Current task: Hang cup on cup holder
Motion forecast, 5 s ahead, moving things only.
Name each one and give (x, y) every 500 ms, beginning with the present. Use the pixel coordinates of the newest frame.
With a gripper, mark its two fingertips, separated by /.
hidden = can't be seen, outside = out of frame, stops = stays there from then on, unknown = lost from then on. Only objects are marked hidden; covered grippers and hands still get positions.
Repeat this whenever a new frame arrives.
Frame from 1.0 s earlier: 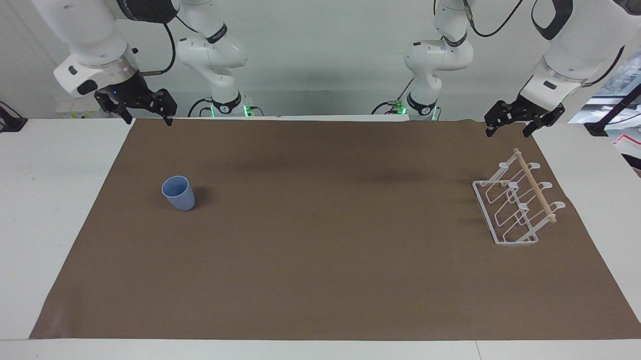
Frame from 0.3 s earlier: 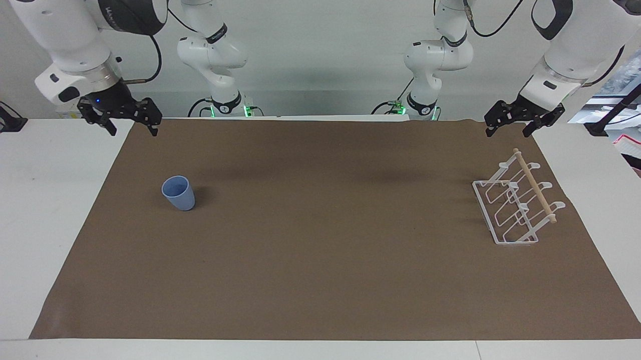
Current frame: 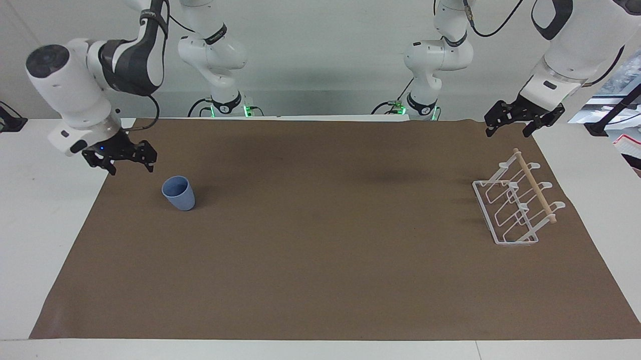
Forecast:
blue plastic cup: (179, 193) (179, 193) (181, 193) (203, 185) (279, 166) (370, 147) (399, 137) (400, 135) (398, 137) (427, 151) (504, 169)
robot's left gripper: (491, 133)/(525, 133) (491, 133)/(525, 133) (490, 133)/(525, 133) (494, 132)/(528, 131) (484, 134)/(512, 128) (437, 141)/(446, 121) (423, 144)/(420, 118) (416, 157)/(413, 132) (412, 156)/(410, 136) (444, 166)/(441, 147) (535, 175)/(528, 154)
robot's right gripper: (115, 171)/(150, 168) (142, 186)/(171, 180) (159, 197)/(175, 194) (180, 192)/(181, 192) (267, 172)/(267, 171) (369, 152)/(369, 151) (391, 139)/(392, 139) (392, 139)/(393, 138) (390, 141)/(392, 140) (355, 164)/(371, 157) (237, 188)/(263, 182)

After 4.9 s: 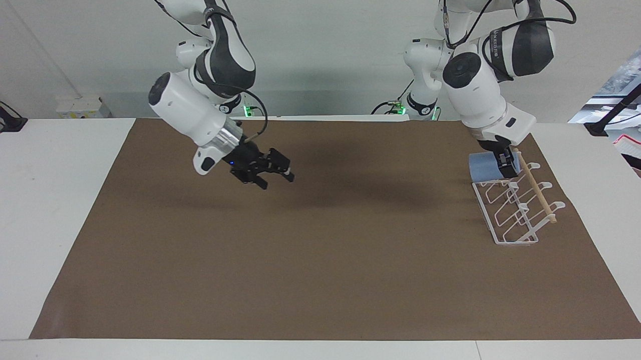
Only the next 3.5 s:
blue plastic cup: (493, 166) (545, 182) (535, 197) (529, 205) (513, 216) stops
robot's left gripper: (514, 174)/(509, 154) (568, 186)/(561, 164) (552, 203)/(545, 181) (545, 212)/(539, 191) (549, 217)/(540, 188) (582, 193)/(577, 160) (575, 179)/(579, 148) (526, 166)/(547, 145)
robot's right gripper: (268, 187)/(292, 180) (153, 145)/(190, 145) (136, 121)/(174, 125) stops

